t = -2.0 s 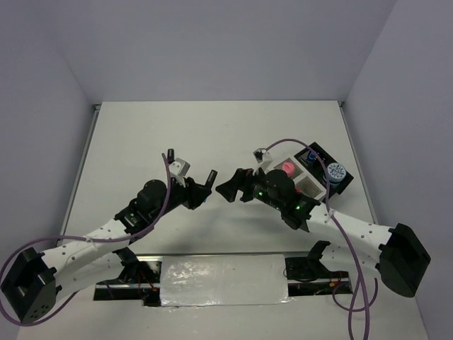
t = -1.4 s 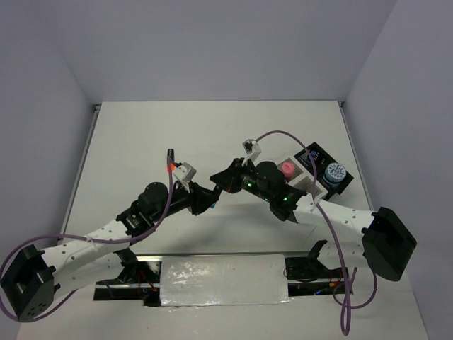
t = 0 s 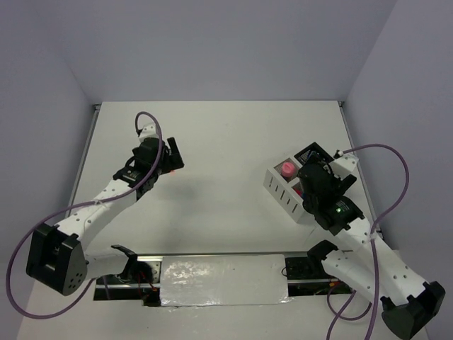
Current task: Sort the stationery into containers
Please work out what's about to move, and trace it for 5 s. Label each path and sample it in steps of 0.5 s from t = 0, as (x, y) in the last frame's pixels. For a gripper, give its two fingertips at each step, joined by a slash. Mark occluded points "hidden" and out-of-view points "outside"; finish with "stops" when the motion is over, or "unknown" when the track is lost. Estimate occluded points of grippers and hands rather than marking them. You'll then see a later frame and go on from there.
orange-capped black highlighter: (171, 160) (171, 160) (171, 162) (178, 177) (211, 181) (226, 191) (234, 195) (236, 193) (237, 187) (285, 178) hidden
robot's left gripper: (157, 163)/(180, 156) (163, 159)/(184, 154) (167, 163)/(175, 161) (175, 179)/(183, 178) (206, 182)/(213, 184) (224, 189)/(229, 193) (231, 196)/(236, 200) (231, 192)/(237, 197) (231, 186)/(237, 191) (209, 176)/(230, 185) (189, 183)/(211, 191)
robot's right gripper: (312, 164)/(335, 179) (300, 161)/(325, 171) (293, 160)/(318, 167) (274, 160)/(297, 164) (232, 181)/(248, 179) (226, 179)/(242, 181) (232, 177)/(235, 177) (229, 178)/(236, 177) (234, 180)/(234, 180) (283, 170)/(286, 172) (335, 184)/(338, 187)

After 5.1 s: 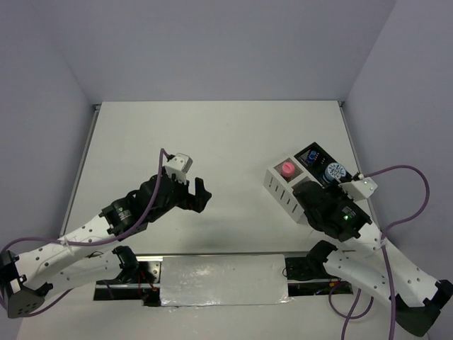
robot's left gripper: (188, 184)/(211, 193) (187, 189)/(209, 198) (187, 189)/(209, 198) (187, 189)/(209, 199) (188, 190)/(210, 199) (188, 190)/(210, 199) (188, 190)/(210, 200) (164, 178)/(190, 178) (116, 170)/(145, 161) (103, 186)/(131, 179) (105, 188)/(133, 181)
robot's right gripper: (335, 183)/(338, 186) (336, 184)/(338, 187) (339, 186)/(341, 189) (336, 184)/(339, 187) (326, 175)/(329, 177) (313, 169)/(330, 183) (310, 168)/(330, 183) (305, 154)/(331, 165) (321, 169)/(348, 171) (337, 189)/(366, 192) (339, 191)/(368, 193)

